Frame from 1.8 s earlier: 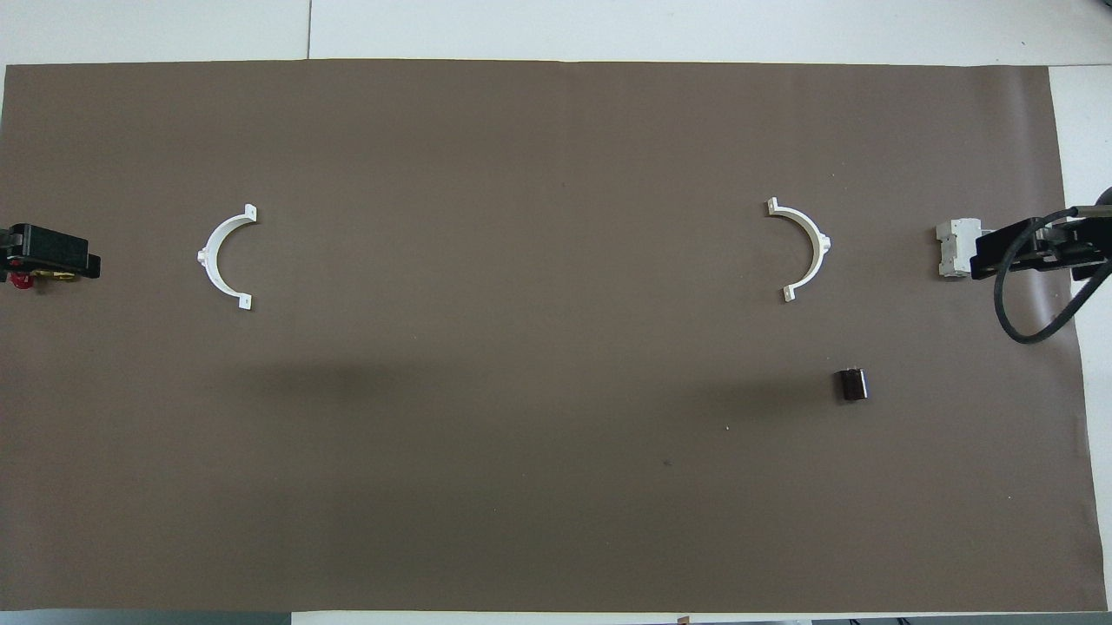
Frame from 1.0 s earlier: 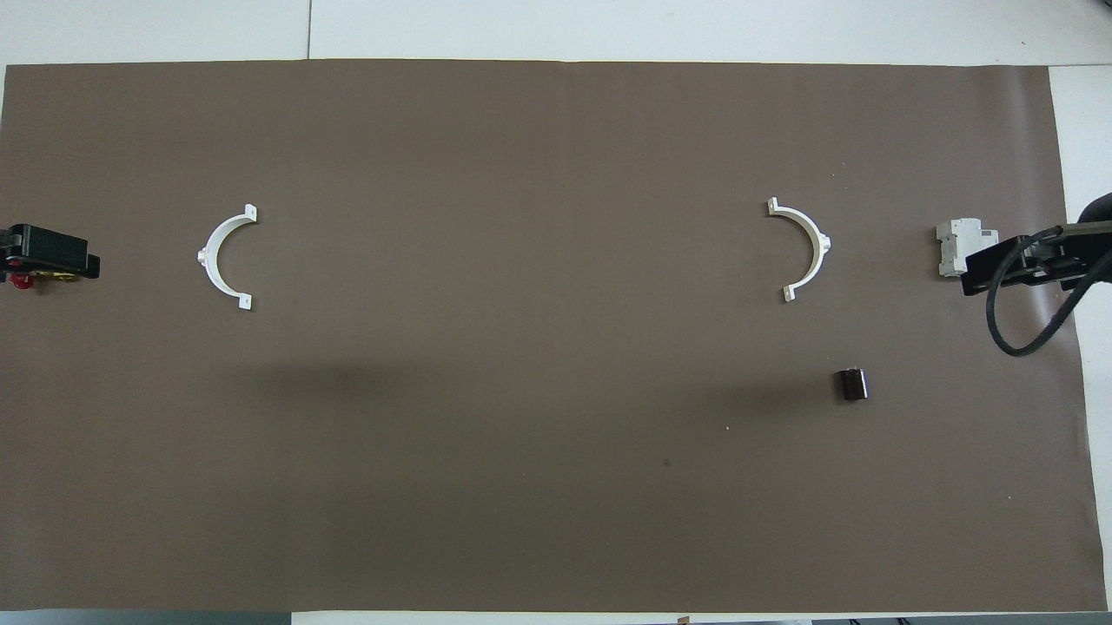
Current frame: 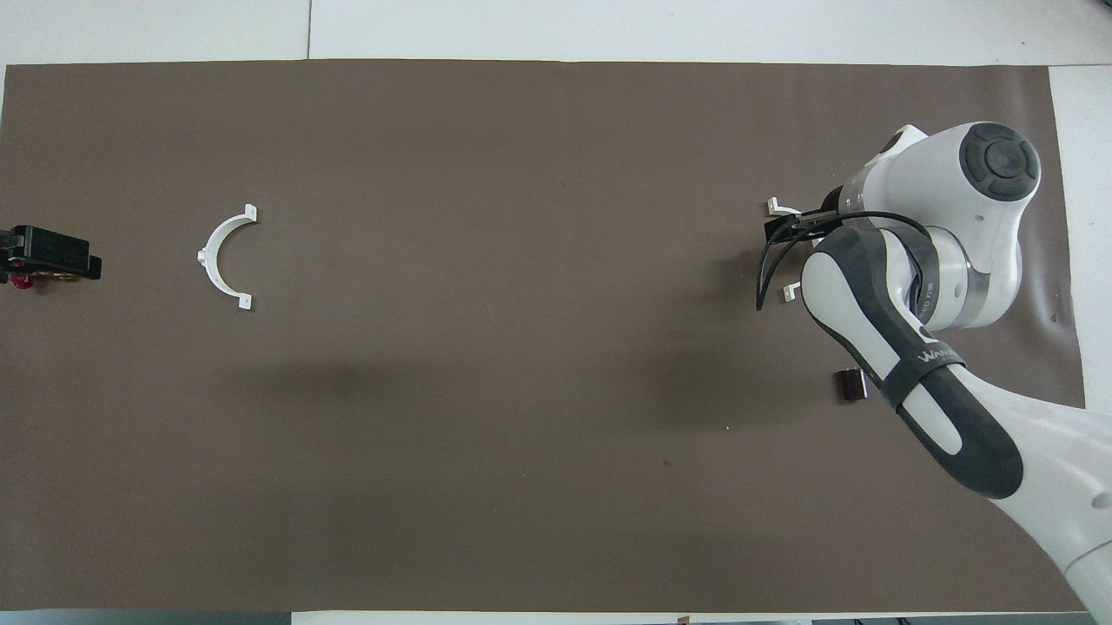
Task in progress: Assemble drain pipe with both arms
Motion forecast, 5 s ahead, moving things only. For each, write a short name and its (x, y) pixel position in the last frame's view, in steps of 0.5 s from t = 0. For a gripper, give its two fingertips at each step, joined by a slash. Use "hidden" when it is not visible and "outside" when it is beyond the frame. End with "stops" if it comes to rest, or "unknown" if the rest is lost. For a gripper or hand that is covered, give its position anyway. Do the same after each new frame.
white half-ring pipe clamp: (801, 248) (801, 248) (801, 248) (799, 248) (740, 228) (572, 266) (597, 264) (596, 279) stops
white half-ring pipe clamp: (226, 257) (226, 257) (226, 257) (226, 257) (226, 257) (226, 257) (226, 257) (226, 257) (234, 248) (278, 236) (322, 224)
robot's left gripper: (88, 267)/outside (87, 267)/outside (88, 268)/outside (88, 268)/outside (89, 260)/(1, 265) (145, 250)/(68, 253) (208, 241)/(142, 244) (233, 254)/(177, 255) (213, 243)/(199, 244) (219, 238)/(205, 238) (292, 216)/(278, 215)
robot's right gripper: (833, 229)/(774, 237) (822, 230)/(765, 237) (842, 229)/(788, 238) (828, 234)/(804, 239) (764, 225)/(751, 227) (598, 260)/(585, 261) (621, 255)/(608, 257) (619, 265)/(607, 269) (633, 250)/(591, 262) (807, 206)/(728, 213) (1006, 257)/(907, 263)

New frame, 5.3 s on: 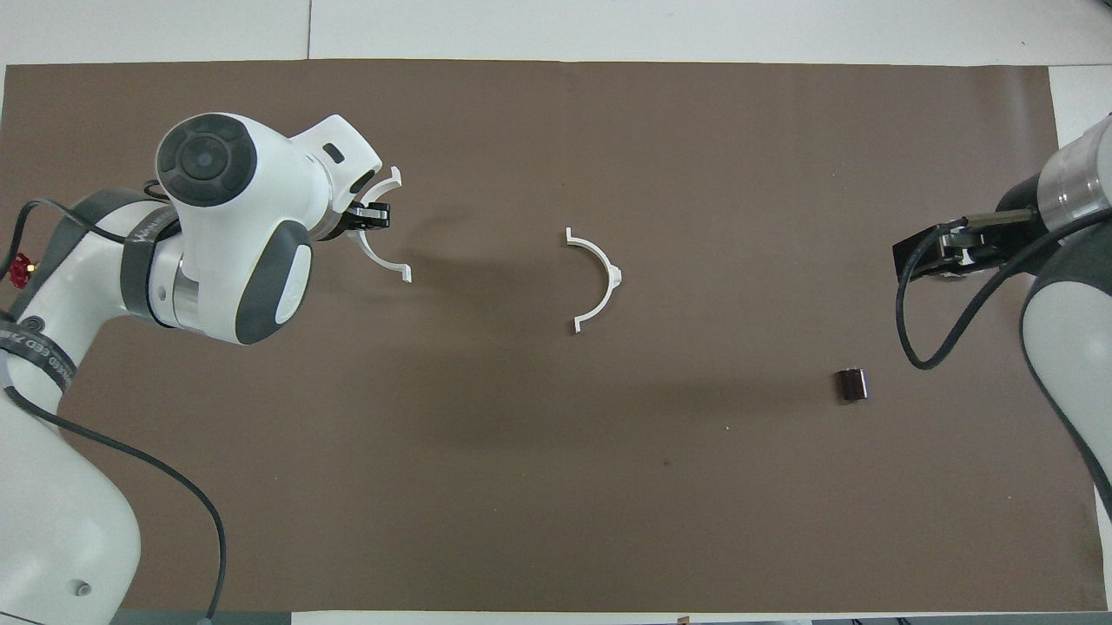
white half-ring pipe clamp: (379, 227) (467, 234) (498, 248) (513, 258) (525, 268) (529, 271) (537, 274) (543, 277) stops
robot's left gripper: (361, 219)/(346, 219) (452, 225)/(439, 224) (485, 238)/(471, 236) (500, 245)/(487, 242) (512, 257)/(499, 255) (514, 261)/(502, 259) (522, 266)/(509, 264) (527, 269)/(514, 268) (533, 278)/(520, 276) stops
robot's right gripper: (1001, 266)/(905, 272) (1004, 267)/(909, 272) (1022, 258)/(926, 261) (1030, 258)/(934, 259) (1041, 258)/(945, 259) (1055, 258)/(959, 257) (1071, 259)/(975, 256) stops

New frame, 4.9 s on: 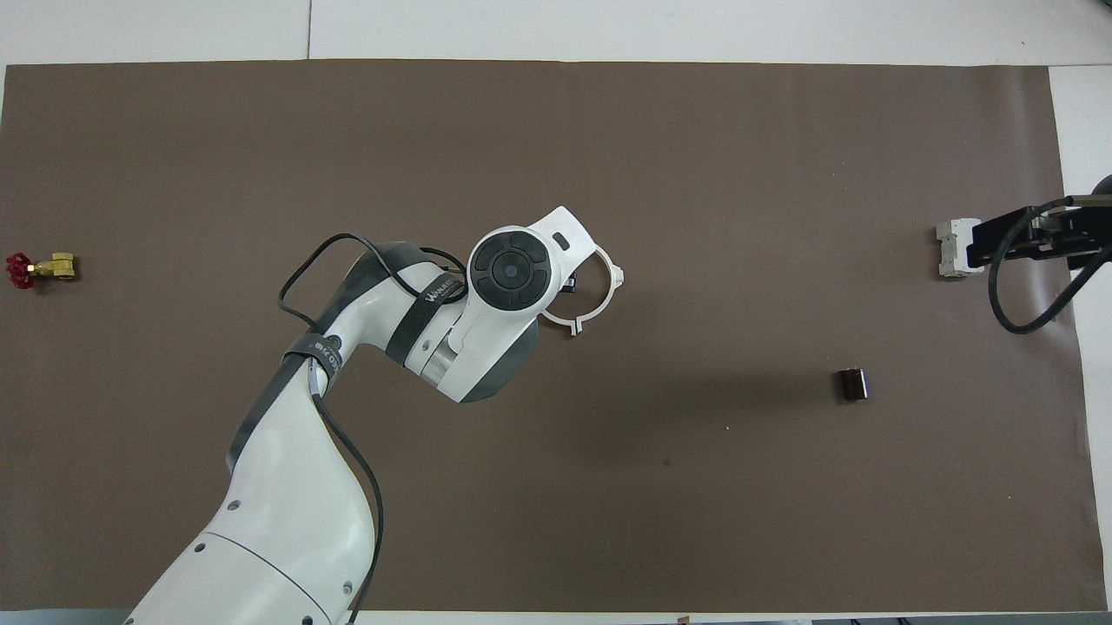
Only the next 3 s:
robot's left gripper: (532, 277)/(520, 276) (534, 275)/(521, 274) (552, 275)/(503, 271) (509, 247)/(444, 248) (308, 230)/(236, 242) (173, 252)/(90, 258) (102, 246)/(7, 253)
robot's right gripper: (1071, 258)/(976, 257) (1070, 258)/(975, 256) (1070, 258)/(975, 256) (1070, 258)/(975, 256) (1057, 252)/(961, 253) (1035, 256)/(940, 260) (1029, 255)/(933, 261)

